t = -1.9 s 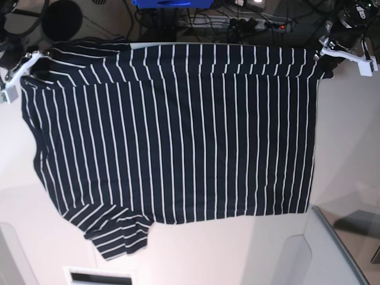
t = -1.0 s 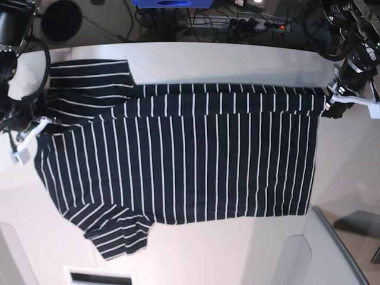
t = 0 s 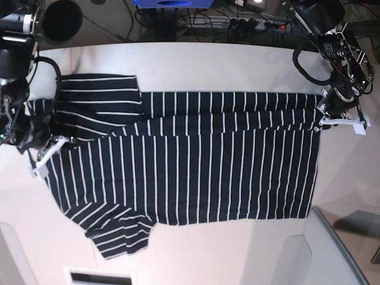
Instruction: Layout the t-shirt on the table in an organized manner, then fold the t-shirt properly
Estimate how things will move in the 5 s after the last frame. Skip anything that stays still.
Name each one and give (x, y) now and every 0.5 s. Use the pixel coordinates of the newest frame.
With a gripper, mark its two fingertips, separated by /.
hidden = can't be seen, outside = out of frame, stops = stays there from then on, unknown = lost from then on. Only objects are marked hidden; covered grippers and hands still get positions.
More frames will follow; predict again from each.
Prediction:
robot's left gripper: (322, 123)/(321, 123) (360, 129)/(342, 150) (366, 84)/(351, 100) (368, 78)/(353, 95) (367, 78)/(352, 94) (366, 74)/(351, 91) (366, 72)/(351, 89) (366, 69)/(350, 86) (349, 65)/(338, 70) (334, 70)/(334, 70) (333, 72)/(332, 72)
robot's right gripper: (76, 146)/(71, 145) (45, 144)/(22, 137) (66, 99)/(46, 90) (88, 97)/(69, 93) (80, 89)/(78, 89) (85, 154)/(84, 154) (100, 178)/(99, 178) (98, 188)/(88, 186) (77, 144)/(53, 143) (40, 106)/(39, 105) (48, 89)/(34, 78)

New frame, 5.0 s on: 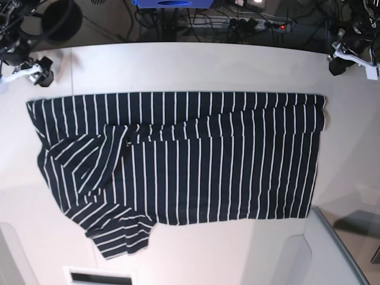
robot's left gripper: (333, 72)/(332, 72) (329, 76)/(321, 86) (324, 100)/(315, 110) (327, 92)/(318, 101) (320, 94)/(319, 95) (319, 96)/(318, 97) (322, 90)/(322, 91) (323, 90)/(322, 91) (333, 103)/(332, 104) (348, 125)/(348, 125) (358, 123)/(358, 123)
robot's right gripper: (48, 89)/(34, 78) (58, 84)/(40, 76) (58, 84)/(40, 76) (58, 84)/(40, 76) (55, 84)/(38, 76) (49, 92)/(34, 82) (43, 113)/(35, 99) (54, 120)/(47, 110) (54, 108)/(53, 107) (37, 134)/(37, 133) (42, 124)/(41, 123)

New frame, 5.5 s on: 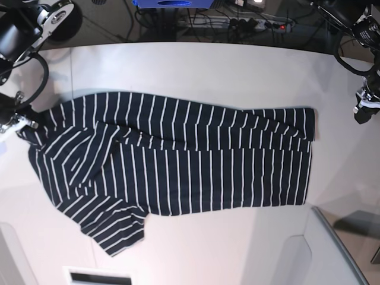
navy striped t-shirt: (164, 160) (164, 159) (164, 159) (164, 159) (164, 159) (164, 159) (164, 159) (164, 159) (164, 158) (165, 157) (174, 146)
robot's left gripper: (358, 120)/(358, 120) (324, 95)/(319, 99) (330, 128)/(322, 135) (323, 154)/(312, 158) (306, 139)/(306, 143) (302, 134)/(304, 150) (291, 134)/(293, 152) (291, 131)/(293, 140) (290, 134)/(291, 135) (302, 122)/(302, 123) (307, 80)/(307, 80)
robot's right gripper: (42, 129)/(42, 129) (52, 116)/(51, 116) (54, 117)/(53, 117) (53, 118)/(52, 117) (55, 119)/(54, 118) (55, 118)/(54, 117) (55, 118)/(54, 117) (54, 118)/(53, 117) (54, 118)/(54, 117) (63, 113)/(62, 112) (59, 114)/(59, 113)

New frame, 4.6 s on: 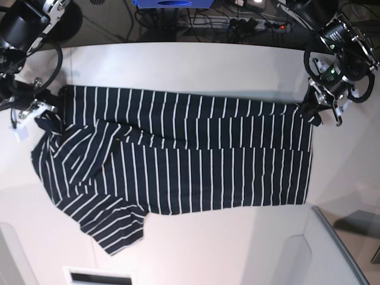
navy striped t-shirt: (166, 157) (176, 143) (177, 132) (178, 123) (179, 120) stops
robot's left gripper: (304, 113)/(305, 114) (307, 78)/(308, 79) (315, 67)/(315, 68) (319, 61)/(319, 62) (320, 57)/(320, 60) (331, 47)/(331, 65) (364, 42)/(368, 60) (317, 99)/(317, 99) (308, 95)/(308, 95) (312, 94)/(312, 94) (312, 94)/(312, 94)
robot's right gripper: (63, 113)/(62, 113) (55, 116)/(54, 116) (43, 103)/(43, 103) (47, 85)/(47, 84) (52, 79)/(51, 79) (51, 83)/(42, 73) (19, 95)/(5, 79) (70, 143)/(69, 143) (103, 159)/(80, 166) (104, 150)/(85, 155) (91, 153)/(90, 153)

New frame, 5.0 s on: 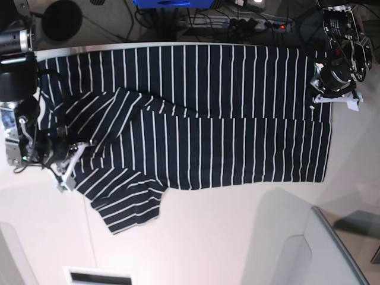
robot's left gripper: (312, 94)/(312, 94) (315, 86)/(315, 86) (322, 90)/(322, 90) (359, 113)/(359, 113) (361, 108)/(361, 108) (374, 98)/(374, 98) (372, 98)/(371, 98) (366, 121)/(359, 129) (349, 147)/(336, 156) (351, 144)/(338, 153) (351, 144)/(338, 153)
robot's right gripper: (91, 153)/(90, 153) (79, 162)/(78, 162) (71, 157)/(68, 157) (67, 192)/(50, 188) (75, 197)/(59, 193) (73, 182)/(57, 178) (68, 175)/(67, 174) (81, 181)/(80, 181) (80, 168)/(79, 168) (107, 122)/(94, 125) (87, 163)/(69, 161)

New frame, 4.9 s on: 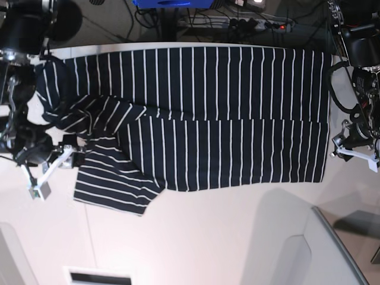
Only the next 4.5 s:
robot's left gripper: (350, 144)/(338, 153) (351, 141)/(338, 150) (353, 141)/(340, 150) (363, 138)/(352, 148) (345, 138)/(334, 150) (334, 137)/(323, 147) (324, 143)/(321, 145) (322, 156)/(322, 157) (328, 134)/(327, 134) (328, 138)/(328, 138)
robot's right gripper: (86, 162)/(68, 162) (92, 159)/(76, 156) (99, 151)/(84, 147) (93, 152)/(89, 151) (91, 152)/(90, 152) (88, 161)/(88, 161) (88, 161)/(88, 161) (89, 158)/(89, 158) (90, 158)/(89, 158) (92, 153)/(92, 153)

